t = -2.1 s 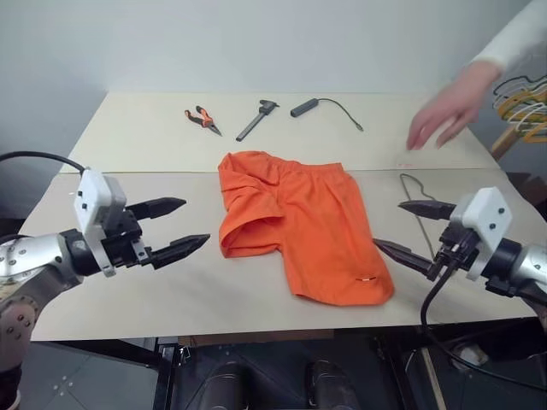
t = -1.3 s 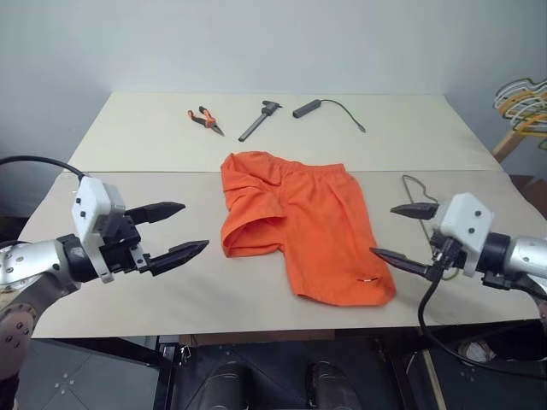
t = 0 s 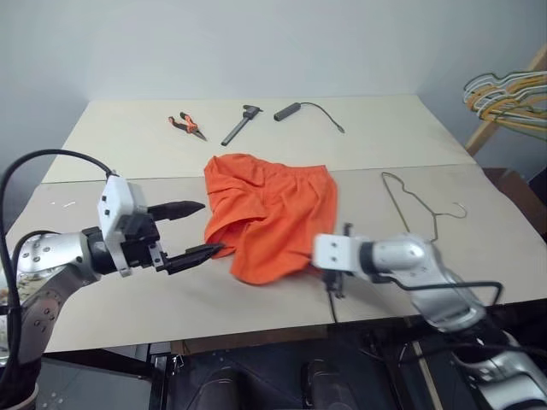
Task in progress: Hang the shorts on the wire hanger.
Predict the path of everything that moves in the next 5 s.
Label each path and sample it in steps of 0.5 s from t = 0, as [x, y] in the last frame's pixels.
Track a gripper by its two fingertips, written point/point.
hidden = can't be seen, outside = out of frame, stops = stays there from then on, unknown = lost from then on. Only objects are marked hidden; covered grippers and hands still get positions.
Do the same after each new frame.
orange shorts: [270, 214] [252, 217] [247, 223] [242, 218] [237, 217] [225, 216] [227, 214] [236, 217] [245, 172] [253, 75] [260, 206]
olive green wire hanger: [419, 215] [418, 215] [419, 214] [413, 211] [411, 211] [413, 210] [419, 211] [422, 214] [409, 213] [390, 207] [372, 202]
left gripper: [206, 206]/[226, 245] [218, 208]/[234, 246] [239, 229]/[254, 264] [252, 281]/[267, 304] [238, 284]/[240, 288] [190, 270]/[192, 274] [170, 253]/[172, 257] [172, 244]/[174, 249] [182, 139]/[184, 142] [159, 43]/[162, 44] [182, 235]/[184, 241]
right gripper: [306, 259]/[306, 264] [273, 249]/[274, 274] [291, 245]/[293, 288] [312, 238]/[309, 279] [319, 231]/[314, 272] [314, 210]/[312, 244] [305, 210]/[309, 229] [324, 218]/[325, 222] [332, 132]/[332, 136] [338, 75]/[338, 80] [333, 216]/[333, 220]

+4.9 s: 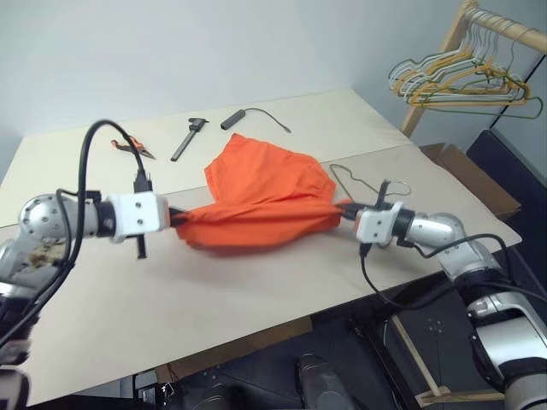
orange shorts: [265, 196] [241, 243] [250, 268] [254, 276] [253, 276] [255, 276] [255, 276] [246, 279] stops
olive green wire hanger: [366, 201] [396, 208] [403, 210] [410, 209] [414, 208] [398, 215] [332, 159] [305, 152] [301, 148] [302, 156] [297, 170]
left gripper: [185, 214]/[187, 220] [168, 319]/[169, 325] [173, 339]/[166, 371] [191, 287]/[185, 323] [219, 208]/[227, 240] [222, 213]/[228, 245] [220, 161]/[231, 189] [241, 189]/[246, 212] [245, 203]/[247, 211] [243, 204]/[244, 209] [238, 210]/[240, 215]
right gripper: [335, 206]/[335, 210] [323, 255]/[325, 260] [347, 292]/[350, 308] [382, 276]/[384, 297] [422, 245]/[426, 253] [424, 248]/[426, 252] [391, 164]/[392, 168] [372, 142]/[371, 147] [371, 136]/[366, 145] [369, 153]/[362, 166] [356, 181]/[352, 191]

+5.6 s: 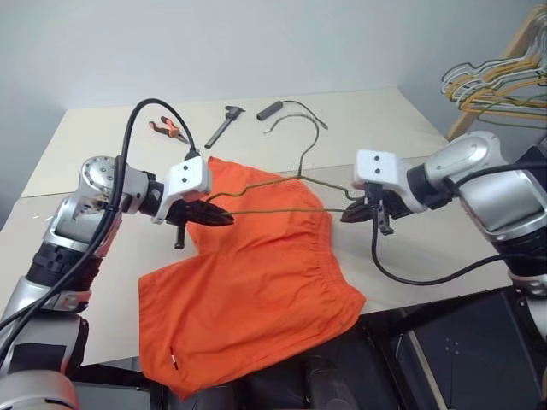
orange shorts: [248, 278] [252, 277] [253, 277] [255, 277] [258, 276] [259, 275] [261, 273] [263, 272] [260, 272] [256, 265] [254, 253]
olive green wire hanger: [292, 185] [353, 208] [406, 248] [414, 268] [414, 272] [399, 263] [379, 255] [366, 245] [355, 242] [340, 212] [326, 166]
left gripper: [233, 218]/[234, 223] [228, 195]/[231, 222] [233, 190]/[234, 234] [240, 201]/[237, 247] [239, 209]/[235, 255] [236, 211]/[232, 258] [232, 213]/[228, 260] [231, 216]/[227, 263] [230, 217]/[227, 264] [224, 205]/[222, 254] [216, 186]/[215, 235]
right gripper: [341, 216]/[340, 221] [383, 259]/[384, 263] [417, 313]/[419, 317] [425, 337]/[425, 341] [428, 344]/[429, 349] [410, 331]/[411, 335] [387, 316]/[388, 321] [373, 303]/[374, 307] [366, 296]/[367, 301] [353, 268]/[354, 272] [338, 225]/[339, 230]

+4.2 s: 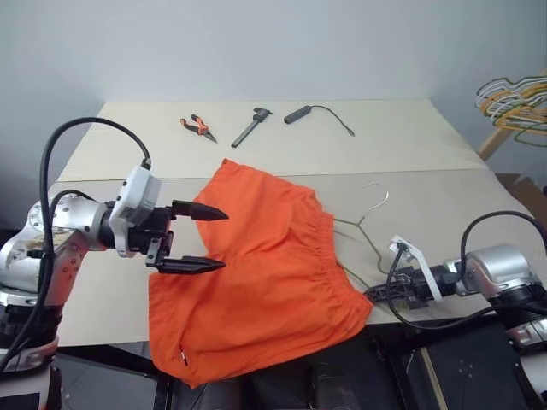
orange shorts: [257, 272] [255, 260] [248, 256] [242, 271] [236, 281] [232, 283] [232, 282] [231, 281] [234, 282] [246, 279] [256, 278]
olive green wire hanger: [349, 240] [334, 194] [308, 167] [284, 187] [268, 200] [266, 200] [262, 198] [258, 192] [251, 193] [245, 204] [251, 215]
left gripper: [229, 217]/[227, 265] [221, 198]/[219, 246] [207, 174]/[204, 223] [210, 180]/[205, 229] [210, 194]/[208, 226] [208, 210]/[211, 216] [206, 213]/[209, 218] [205, 211]/[208, 217] [202, 214]/[204, 219] [199, 222]/[201, 226] [202, 228]/[205, 232]
right gripper: [362, 293]/[363, 298] [347, 251]/[348, 255] [328, 222]/[329, 227] [320, 228]/[321, 232] [315, 232]/[315, 236] [326, 224]/[323, 237] [366, 220]/[352, 244] [350, 243]/[326, 261] [320, 250]/[310, 258] [330, 243]/[330, 247] [331, 233]/[329, 241]

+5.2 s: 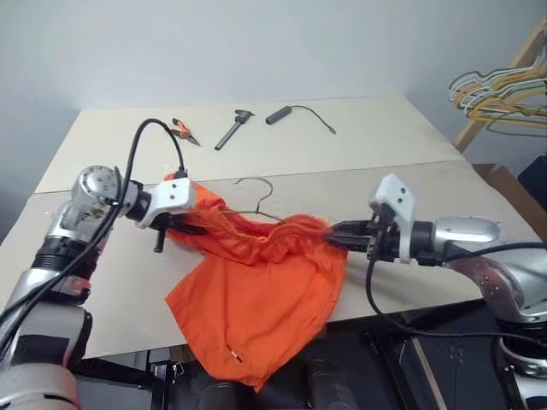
orange shorts: [259, 278] [262, 282] [262, 282] [262, 280] [262, 276] [261, 275] [258, 274] [262, 273] [274, 268] [280, 261] [282, 258]
olive green wire hanger: [256, 219] [259, 214] [259, 214] [256, 209] [264, 207] [268, 206] [273, 209] [280, 211] [289, 207] [289, 189] [285, 182]
left gripper: [205, 229]/[208, 233] [210, 222]/[213, 226] [210, 222]/[213, 226] [206, 220]/[208, 224] [194, 184]/[193, 223] [194, 210]/[197, 214] [188, 206]/[191, 210] [182, 209]/[185, 213] [185, 200]/[189, 227] [226, 169]/[223, 211] [241, 178]/[239, 209]
right gripper: [327, 228]/[324, 240] [351, 190]/[331, 223] [261, 191]/[251, 214] [251, 201]/[250, 205] [258, 198]/[257, 202] [263, 196]/[262, 201] [269, 202]/[268, 206] [276, 201]/[275, 205] [285, 197]/[284, 201] [282, 180]/[282, 184] [279, 173]/[278, 177]

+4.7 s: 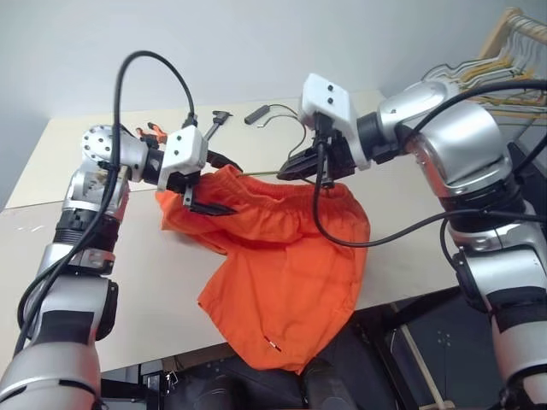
orange shorts: [279, 258] [283, 258] [286, 257] [284, 263] [283, 263] [282, 263] [290, 267] [332, 260] [404, 242] [473, 236] [509, 243]
olive green wire hanger: [285, 183] [285, 182] [285, 181] [275, 190] [274, 189] [276, 190] [295, 193] [373, 190] [447, 182] hidden hidden
left gripper: [243, 170]/[238, 212] [240, 184]/[239, 207] [237, 198]/[239, 202] [228, 212]/[231, 217] [228, 213]/[230, 217] [229, 214]/[231, 219] [225, 182]/[231, 202] [234, 116]/[251, 151] [256, 91]/[283, 118] [256, 93]/[284, 120] [258, 94]/[286, 123]
right gripper: [278, 173]/[277, 178] [279, 173]/[278, 177] [280, 172]/[279, 176] [324, 143]/[311, 176] [342, 184]/[326, 218] [331, 211]/[324, 228] [334, 232]/[333, 236] [387, 242]/[387, 247] [440, 237]/[441, 242] outside outside

